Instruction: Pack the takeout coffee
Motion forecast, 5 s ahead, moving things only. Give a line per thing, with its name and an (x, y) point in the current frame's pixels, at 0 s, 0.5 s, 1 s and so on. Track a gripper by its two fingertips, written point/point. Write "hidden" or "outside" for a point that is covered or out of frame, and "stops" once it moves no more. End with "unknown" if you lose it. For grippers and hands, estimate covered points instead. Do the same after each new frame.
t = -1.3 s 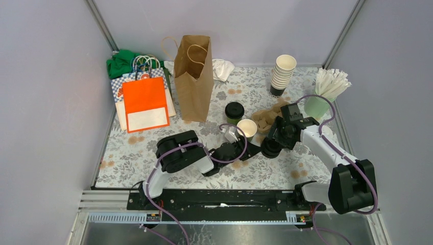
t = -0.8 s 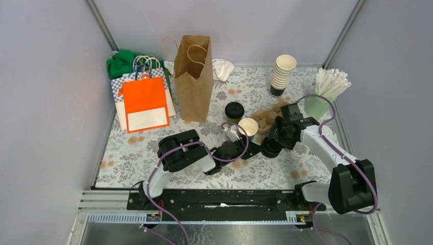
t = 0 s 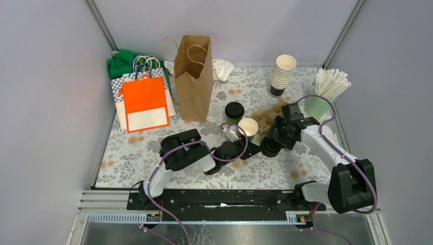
black cup lid: (270, 145) (270, 137) (271, 129) (269, 123) (256, 122) (250, 125) (249, 126) stops
robot's left gripper: (261, 148)/(263, 147) (259, 149)/(261, 148) (258, 149)/(261, 148) (253, 153)/(257, 153) (230, 145)/(235, 145) (218, 136)/(223, 136) (220, 133)/(226, 133) (227, 133)/(231, 134) (230, 129)/(234, 129) (231, 130)/(235, 130) (233, 131)/(237, 131)
robot's right gripper: (267, 139)/(279, 146) (266, 137)/(279, 145) (269, 131)/(282, 139) (265, 117)/(278, 122) (250, 119)/(264, 121) (245, 121)/(259, 122) (244, 125)/(259, 125) (242, 124)/(257, 124) stops

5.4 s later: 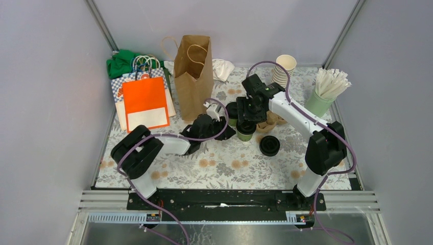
robot's left gripper: (232, 131)/(236, 132) (223, 122)/(230, 123) (229, 124)/(235, 123) (233, 124)/(237, 123) (235, 122)/(237, 121) stops
robot's right gripper: (240, 124)/(254, 123) (240, 124)/(254, 123) (239, 125)/(253, 124) (239, 125)/(253, 124) (239, 125)/(253, 124) (239, 124)/(253, 124) (236, 125)/(254, 124) (238, 121)/(256, 121) (257, 122)/(266, 125) (255, 121)/(261, 124) (254, 124)/(259, 126)

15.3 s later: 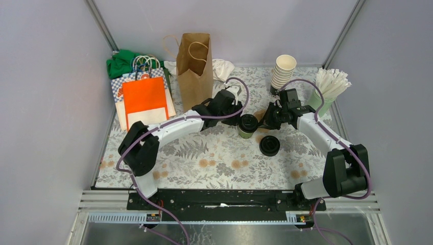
robot's left gripper: (236, 120)/(241, 121) (236, 122)/(242, 123) (234, 128)/(239, 129) (236, 127)/(241, 127) (232, 126)/(238, 126) (232, 125)/(236, 125) (211, 119)/(225, 117) (212, 124)/(221, 122) (228, 126)/(237, 124) (232, 126)/(239, 124) (235, 127)/(240, 125)
robot's right gripper: (257, 126)/(258, 126) (256, 127)/(256, 127) (255, 126)/(258, 127) (258, 125)/(265, 128) (252, 120)/(268, 125) (243, 119)/(259, 120) (244, 119)/(262, 119) (246, 117)/(263, 118) (242, 121)/(258, 121) stops

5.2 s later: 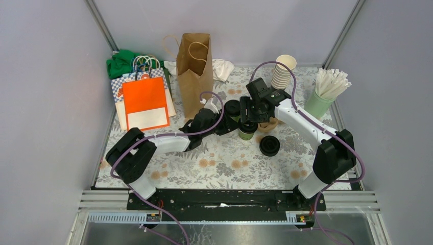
robot's left gripper: (236, 126)/(240, 125) (237, 126)/(240, 124) (239, 125)/(240, 124) (239, 124)/(240, 124) (239, 124)/(240, 124) (240, 125)/(240, 124) (240, 125)/(240, 124) (237, 127)/(240, 126) (232, 131)/(236, 130) (235, 137)/(238, 136) (233, 137)/(240, 136)
robot's right gripper: (242, 121)/(257, 121) (241, 122)/(257, 122) (242, 122)/(257, 122) (242, 122)/(257, 122) (242, 122)/(257, 121) (242, 122)/(257, 121) (242, 122)/(257, 121) (242, 122)/(257, 121) (240, 121)/(259, 120) (257, 110)/(266, 112) (256, 111)/(257, 111)

